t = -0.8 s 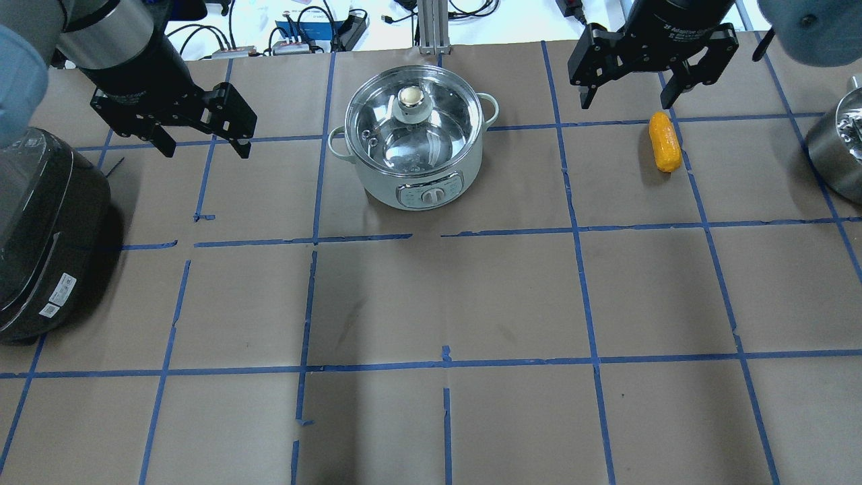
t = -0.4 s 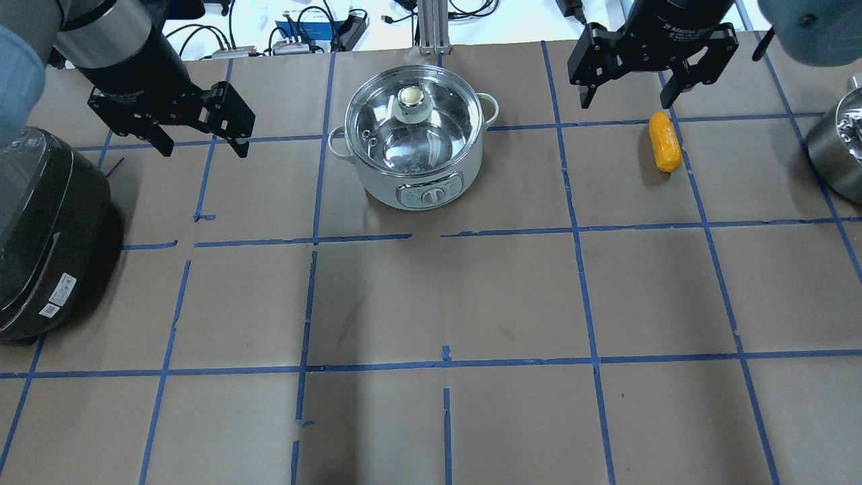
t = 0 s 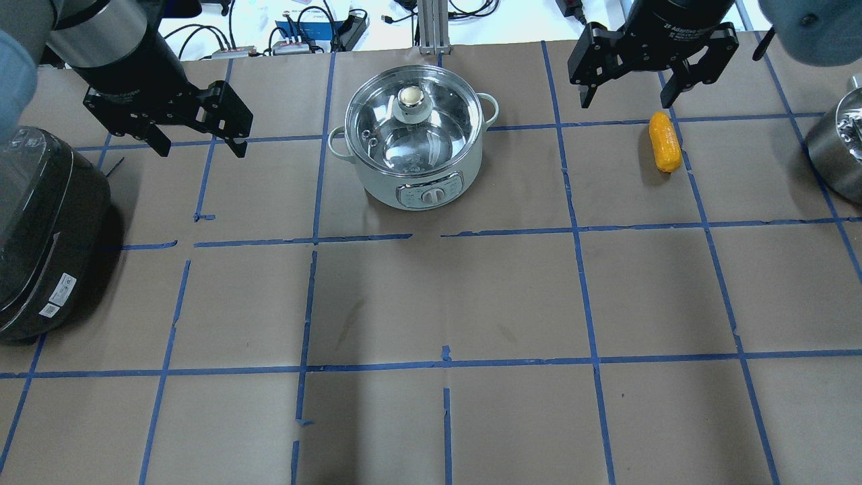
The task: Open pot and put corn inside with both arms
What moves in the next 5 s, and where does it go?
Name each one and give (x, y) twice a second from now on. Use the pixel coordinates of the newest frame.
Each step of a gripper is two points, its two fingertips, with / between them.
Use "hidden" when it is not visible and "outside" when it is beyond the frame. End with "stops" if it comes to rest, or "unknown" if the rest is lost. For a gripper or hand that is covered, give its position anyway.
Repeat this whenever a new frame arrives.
glass pot lid: (414, 120) (414, 120) (414, 120) (414, 120) (414, 120) (414, 120) (412, 128) (395, 118) (303, 102) (220, 128) (231, 149)
robot's left gripper: (171, 151)/(241, 152) (195, 124)/(264, 125) (310, 94)/(370, 93) (376, 84)/(428, 78) (386, 91)/(435, 85) (386, 95)/(435, 90) (396, 106)/(423, 103) (376, 96)/(405, 93) (283, 76)/(312, 74) (196, 108)/(223, 108) (208, 139)/(232, 138)
robot's right gripper: (587, 101)/(660, 102) (587, 101)/(660, 101) (586, 101)/(660, 102) (587, 101)/(660, 102) (586, 101)/(660, 101) (587, 101)/(660, 102) (587, 102)/(661, 102) (596, 109)/(670, 108) (629, 110)/(691, 111) (653, 121)/(700, 121) (641, 137)/(679, 136)

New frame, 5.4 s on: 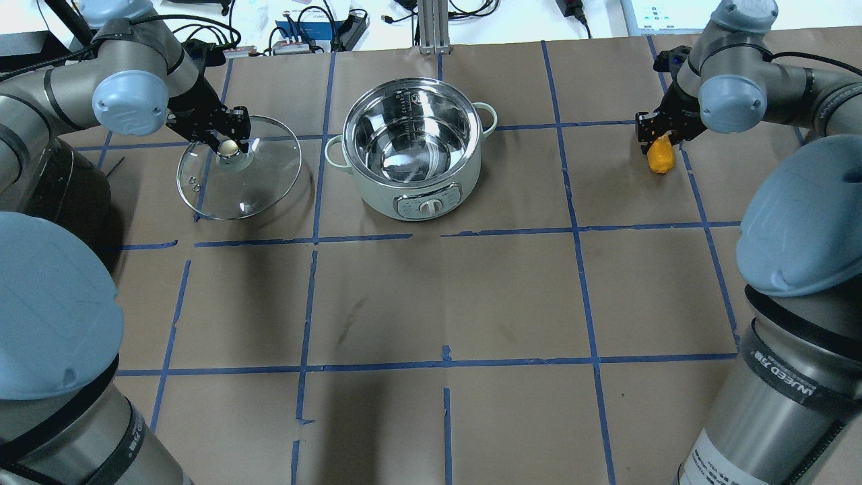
glass pot lid: (240, 167) (251, 173) (255, 181) stops
yellow corn cob: (660, 147) (644, 117) (516, 91) (425, 107) (413, 130) (408, 147) stops
robot's left gripper: (221, 149)/(244, 148) (232, 156)/(255, 153) (230, 161)/(259, 157) (205, 145)/(252, 142) (150, 131)/(212, 131) (139, 127)/(208, 128) (153, 136)/(221, 136) (159, 143)/(226, 144) (159, 148)/(226, 149) (143, 155)/(212, 160) (147, 158)/(215, 162)
robot's right gripper: (644, 146)/(667, 146) (636, 118)/(655, 117) (495, 82)/(516, 77) (412, 106)/(432, 101) (401, 145)/(420, 140) (395, 141)/(424, 132) (448, 101)/(507, 90) (542, 136)/(615, 129) (560, 142)/(630, 143) stops

